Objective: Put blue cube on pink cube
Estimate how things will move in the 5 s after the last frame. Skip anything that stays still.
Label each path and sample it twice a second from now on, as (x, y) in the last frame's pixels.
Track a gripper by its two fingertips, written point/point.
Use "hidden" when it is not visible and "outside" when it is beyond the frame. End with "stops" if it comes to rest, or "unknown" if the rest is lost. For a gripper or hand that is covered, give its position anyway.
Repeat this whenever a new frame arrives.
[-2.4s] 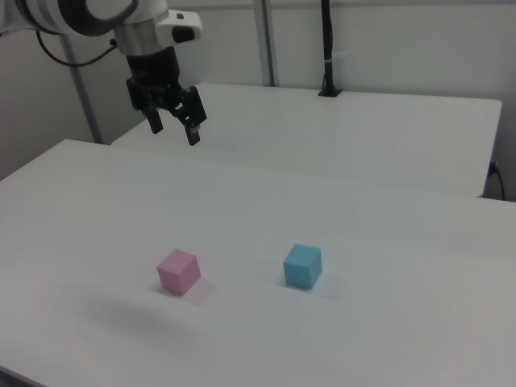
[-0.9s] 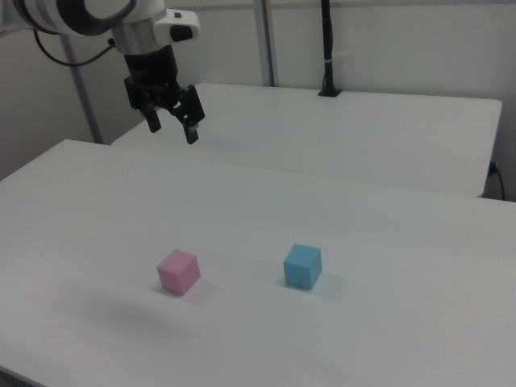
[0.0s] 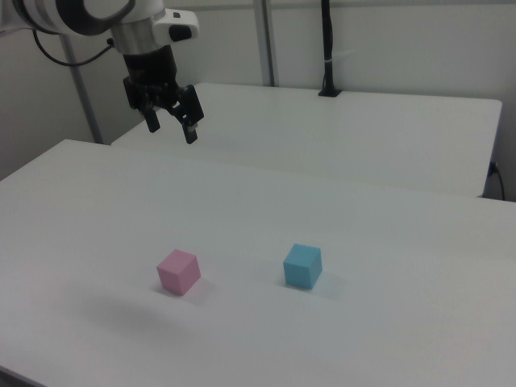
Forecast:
gripper: (192, 141)/(158, 131) (189, 140)/(155, 131) (187, 141)/(152, 132) (188, 144)/(154, 135) (187, 146)/(156, 134) (220, 164)/(181, 158) (283, 208)/(245, 202) (301, 240)/(263, 231) (313, 258)/(277, 248) (316, 262)/(280, 252) (323, 265)/(287, 255)

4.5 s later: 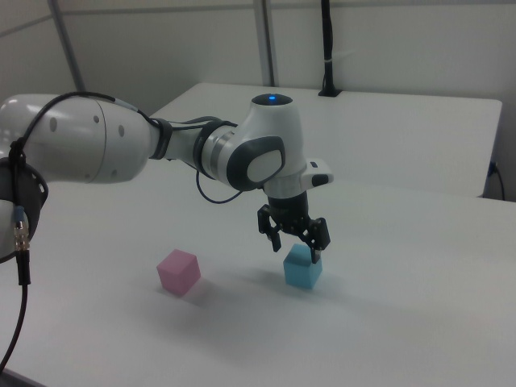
blue cube: (302, 266) (304, 258) (306, 251) (301, 239) (246, 195) (210, 195) (176, 202) (172, 218) (173, 236) (173, 244) (172, 248)
gripper: (316, 262)/(280, 252) (323, 265)/(287, 255) (319, 272)/(294, 264) (313, 242)/(292, 236) (260, 199)/(238, 191) (203, 170)/(181, 163) (180, 200)/(159, 192) (178, 230)/(159, 222) (179, 239)/(161, 232) (181, 250)/(163, 244) (180, 250)/(161, 244)

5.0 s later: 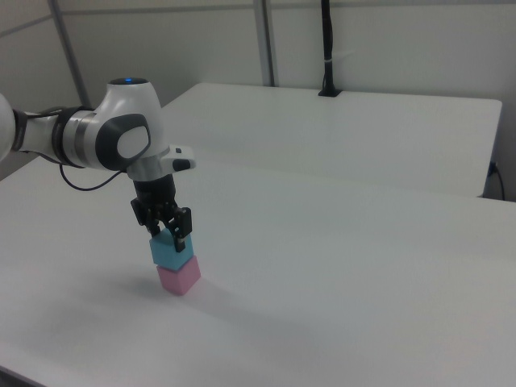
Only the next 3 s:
gripper: (181, 250)/(160, 244) (187, 247)/(157, 237) (196, 206)/(168, 195) (193, 163)/(164, 152) (194, 153)/(157, 144) (189, 151)/(151, 144) (194, 154)/(157, 141)

